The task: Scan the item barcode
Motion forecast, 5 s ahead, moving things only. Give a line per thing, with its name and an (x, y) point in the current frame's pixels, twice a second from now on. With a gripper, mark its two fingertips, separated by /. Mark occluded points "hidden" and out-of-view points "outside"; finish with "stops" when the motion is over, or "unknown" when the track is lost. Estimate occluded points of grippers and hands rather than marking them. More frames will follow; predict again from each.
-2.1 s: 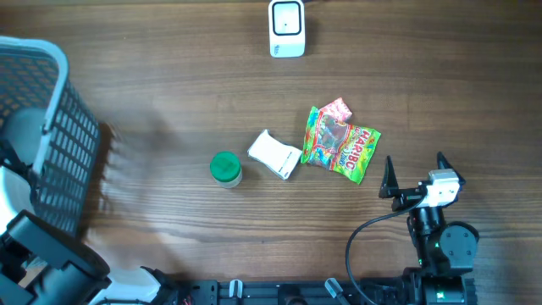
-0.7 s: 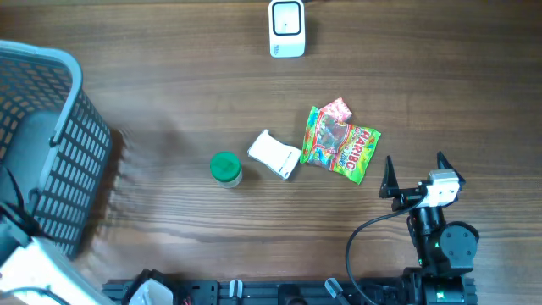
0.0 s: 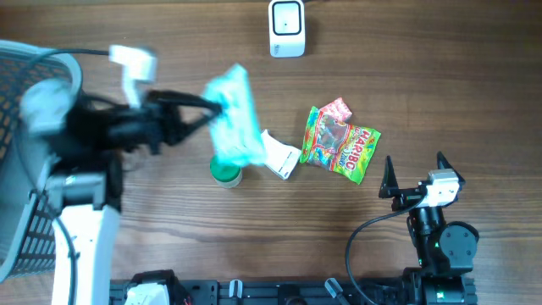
teal wipes packet: (235, 117) (300, 178) (293, 181) (276, 181) (292, 177) (295, 178) (288, 181) stops
white sachet: (274, 154) hidden (267, 147) (257, 143) stops
robot's left gripper: (227, 113)/(227, 113) (298, 166)/(298, 166) (290, 173)/(290, 173) (261, 182)/(261, 182) (285, 166)/(285, 166) (290, 157)/(328, 168) (224, 50)/(274, 46) outside outside outside outside

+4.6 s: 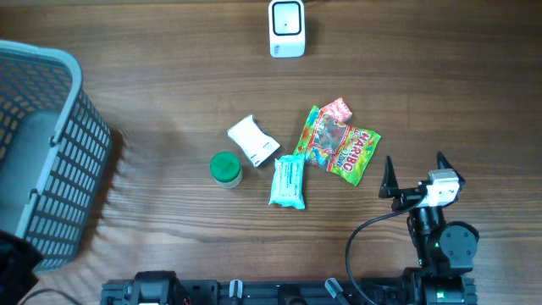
teal wipes packet: (288, 181) (288, 181) (288, 181) (288, 181) (288, 181) (288, 181) (293, 183) (294, 181) (271, 165) (267, 145) (276, 122)
robot's left gripper: outside outside outside outside outside outside outside outside outside outside (31, 207)/(81, 187)
robot's right gripper: (389, 157)/(436, 153) (392, 153)/(424, 157) (374, 164)/(391, 168) (334, 113)/(379, 121) (269, 139)/(313, 140) (267, 161)/(308, 164) (285, 177)/(311, 180) (300, 184)/(309, 185) (264, 180)/(273, 179) (266, 119)/(270, 124) (280, 101)/(282, 107)

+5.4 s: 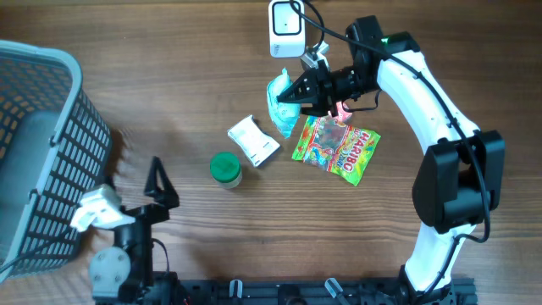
teal wipes packet: (283, 103) (282, 101) (282, 98) (284, 90) (289, 59) (286, 10) (292, 15) (322, 22) (448, 74) (503, 128) (523, 139)
robot's left gripper: (113, 172)/(155, 158) (136, 186)/(176, 173) (141, 196)/(180, 183) stops
robot's right gripper: (280, 101)/(282, 107) (278, 92)/(279, 99) (279, 93)/(280, 101) (278, 90)/(278, 95) (292, 54)/(299, 52) outside (282, 2)/(289, 2) (318, 17)/(328, 18) (475, 59)/(482, 66) (522, 124)/(525, 132) (518, 117)/(531, 153)

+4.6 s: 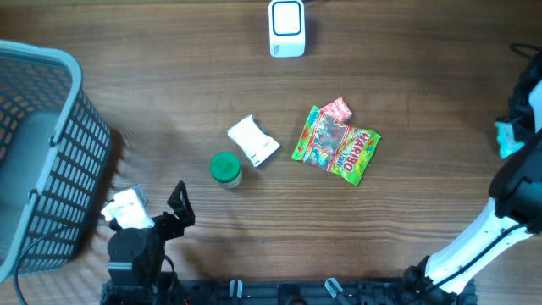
teal wipes packet: (511, 138) (526, 139) (529, 139) hidden (529, 139) stops
green Haribo candy bag: (337, 146) (337, 146) (337, 146) (337, 146) (337, 146) (336, 147) (340, 148) (322, 146) (288, 141) (254, 136) (225, 89)
robot's right gripper: (530, 123)/(534, 141) (502, 102)/(519, 138) (337, 112)/(372, 104) (343, 129)/(383, 96) (324, 127)/(356, 102) (319, 148)/(346, 120) (328, 156)/(349, 132) (325, 162)/(326, 161) (265, 169)/(265, 168) (243, 138)/(243, 136) (216, 95)/(215, 93)

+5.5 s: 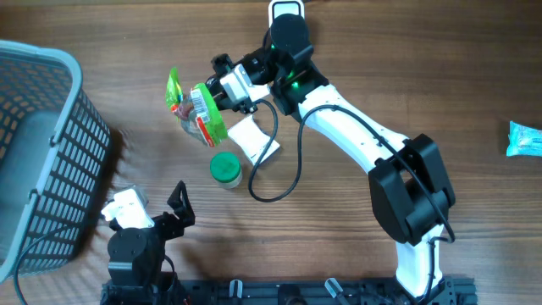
teal wipes packet: (529, 139) (529, 139) (529, 139) (529, 139) (529, 139) (529, 139) (529, 139) (529, 138) (530, 135) (530, 131) (530, 128)
green Haribo candy bag: (196, 110) (219, 91) (248, 113) (247, 69) (251, 27) (251, 9) (272, 12) (321, 19) hidden hidden hidden
robot's right gripper: (189, 117)/(188, 115) (211, 99)/(211, 99) (242, 117)/(243, 118) (250, 53)/(251, 54) (261, 25)/(261, 26) (261, 7)/(260, 9) (272, 20)/(272, 21) (376, 38)/(376, 39) (507, 107)/(507, 108) (497, 105)/(501, 138) (347, 59)/(385, 73)

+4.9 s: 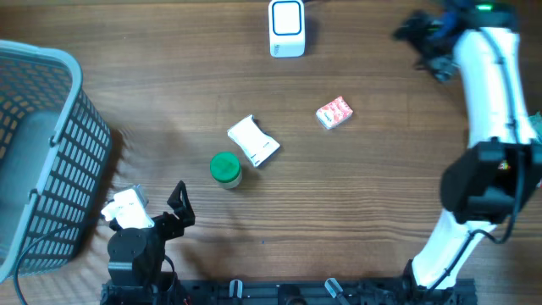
small pink tissue pack: (335, 113) (334, 113) (334, 114) (338, 114) (338, 114) (337, 116) (329, 109) (317, 84) (301, 79) (284, 79) (279, 51)
robot's right gripper: (385, 41)/(418, 66) (321, 96)/(352, 100) (326, 110)/(354, 115) (339, 107)/(362, 113) (335, 107)/(353, 112) (338, 116)/(351, 120) (341, 115)/(342, 115) (334, 71)/(334, 70) (307, 119)/(307, 116) (293, 83)/(294, 82) (286, 67)/(287, 68)

